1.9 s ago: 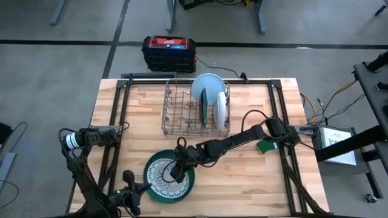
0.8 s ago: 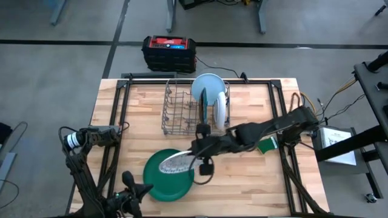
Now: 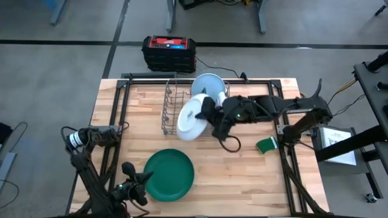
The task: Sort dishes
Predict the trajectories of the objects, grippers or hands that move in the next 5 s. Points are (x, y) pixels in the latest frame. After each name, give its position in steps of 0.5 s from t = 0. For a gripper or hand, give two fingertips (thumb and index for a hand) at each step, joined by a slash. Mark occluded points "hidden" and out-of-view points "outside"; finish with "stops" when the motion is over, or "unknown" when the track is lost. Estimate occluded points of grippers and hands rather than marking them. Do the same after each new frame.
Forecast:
white patterned plate: (194, 117) (201, 99) (197, 94) (194, 94) (193, 98) (192, 100) (193, 100) (192, 102) stops
robot's left gripper: (153, 172)/(153, 172) (157, 163)/(157, 163) (158, 159)/(158, 159) stops
robot's right gripper: (197, 118)/(196, 117) (201, 101)/(200, 101) (197, 97)/(196, 97) (193, 99)/(192, 99) (191, 103)/(190, 103) (190, 105)/(189, 105) (190, 105)/(189, 105) (190, 107)/(189, 107) (190, 108)/(189, 108) (190, 108)/(187, 108) (187, 107)/(183, 107)

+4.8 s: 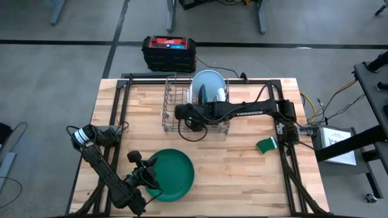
robot's left gripper: (157, 157)/(157, 157) (157, 157)/(157, 157) (157, 157)/(157, 157) (155, 158)/(155, 158) (152, 167)/(152, 167) (151, 178)/(151, 178) (154, 184)/(154, 184) (155, 182)/(155, 182) (155, 182)/(155, 182) (159, 182)/(159, 182) (156, 185)/(156, 185)
robot's right gripper: (188, 108)/(185, 108) (189, 103)/(184, 102) (195, 96)/(189, 94) (209, 82)/(209, 77) (227, 115)/(230, 112) (213, 163)/(215, 161) (199, 175)/(202, 172) (190, 173)/(196, 170) (181, 174)/(187, 171) (187, 167)/(188, 167) (188, 165)/(188, 165)

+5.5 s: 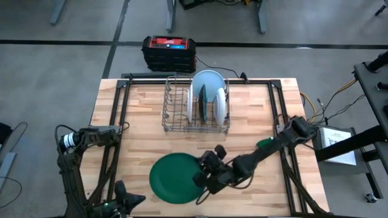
large green plate: (177, 178) (189, 142) (201, 102) (202, 87) (197, 78) (189, 73) (183, 79) (182, 93) (180, 100) (177, 103) (176, 103)
human hand: outside outside outside outside outside (234, 217)/(230, 211) (220, 217)/(218, 210) (201, 217)/(203, 210) (191, 217)/(193, 210) (185, 217)/(183, 211) (182, 217)/(184, 209)
robot's left gripper: (146, 198)/(146, 198) (145, 191)/(145, 191) (146, 188)/(146, 188) (150, 184)/(150, 184) (155, 180)/(155, 180) stops
robot's right gripper: (195, 159)/(195, 159) (211, 122)/(211, 122) (215, 88)/(215, 88) (206, 79)/(206, 79) (197, 85)/(197, 85) (191, 67)/(191, 67) (189, 61)/(189, 61) (184, 84)/(184, 84) (179, 91)/(179, 91) (176, 92)/(176, 92) (176, 92)/(176, 92)

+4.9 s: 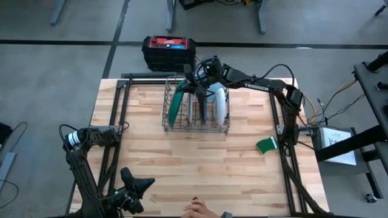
human hand: (182, 217)/(184, 210) (180, 217)/(183, 209) (184, 217)/(188, 206) (190, 216)/(194, 203) (192, 216)/(201, 202) (195, 216)/(198, 205) outside outside outside outside outside
robot's left gripper: (155, 179)/(155, 179) (155, 179)/(155, 179) (155, 179)/(155, 179) (155, 179)/(155, 179) (155, 179)/(155, 179) (155, 179)/(155, 179) (156, 179)/(156, 179) (164, 165)/(164, 165) (169, 126)/(169, 126) (180, 109)/(180, 109) (177, 96)/(177, 96)
robot's right gripper: (176, 92)/(176, 92) (176, 93)/(175, 92) (175, 91)/(174, 87) (175, 87)/(173, 82) (175, 84)/(174, 78) (174, 83)/(173, 76) (185, 77)/(185, 76) (201, 89)/(201, 89) (217, 95)/(217, 95) (223, 96)/(223, 96) (222, 98)/(222, 98)

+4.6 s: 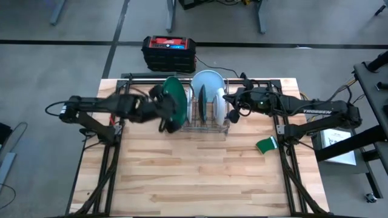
robot's left gripper: (180, 105)/(180, 105) (175, 97)/(175, 97) (176, 103)/(176, 103) (174, 104)/(174, 104) (178, 99)/(178, 99) (168, 86)/(169, 87) (162, 83)/(169, 87) (161, 84)/(168, 88) (161, 87)/(166, 91) (161, 87)/(165, 90) (164, 83)/(168, 86)

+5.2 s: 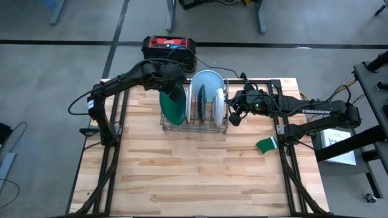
robot's left gripper: (164, 81)/(168, 84) (163, 81)/(167, 85) (160, 85)/(165, 89) (161, 85)/(165, 89) (160, 85)/(166, 89) (161, 80)/(163, 82) (161, 77)/(161, 77) (164, 72)/(164, 72) (149, 77)/(149, 77) (149, 90)/(149, 90) (164, 89)/(164, 89)

